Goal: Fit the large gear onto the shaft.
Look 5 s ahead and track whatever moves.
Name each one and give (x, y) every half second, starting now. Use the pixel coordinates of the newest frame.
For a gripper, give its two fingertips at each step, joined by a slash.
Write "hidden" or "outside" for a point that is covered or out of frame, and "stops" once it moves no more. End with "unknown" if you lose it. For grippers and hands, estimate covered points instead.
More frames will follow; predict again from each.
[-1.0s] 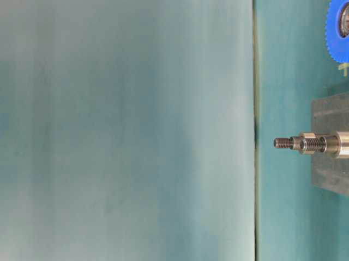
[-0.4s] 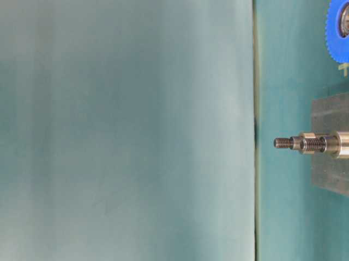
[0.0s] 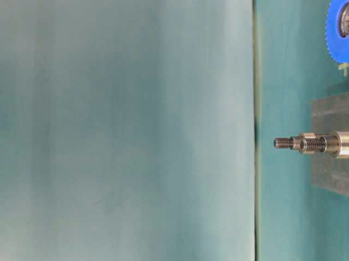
large blue gear: (347, 21) (347, 21) (347, 21) (347, 21) (347, 21) (341, 26) (305, 61) (262, 123) (276, 141) (277, 142) (280, 142)
robot's right gripper: outside (268, 4)/(259, 8) (335, 19)/(308, 24) (348, 25)/(319, 28) outside/(330, 29) outside/(337, 24) (289, 68)/(280, 65) (253, 137)/(247, 127) (266, 146)/(259, 137) (266, 149)/(259, 139) (267, 145)/(261, 135)

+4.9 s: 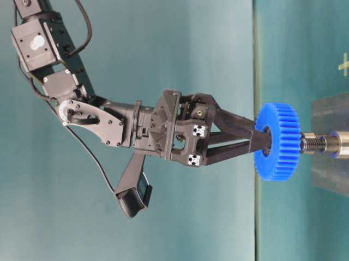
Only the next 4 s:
large blue gear: (278, 142) (288, 143) (292, 144) stops
robot's right gripper: (267, 146)/(260, 136) (268, 144)/(259, 132) (258, 146)/(250, 135) (275, 131)/(264, 122) (266, 137)/(256, 127) (235, 150)/(228, 141) (192, 94)/(190, 94) (205, 30)/(203, 37) (211, 11)/(208, 22)

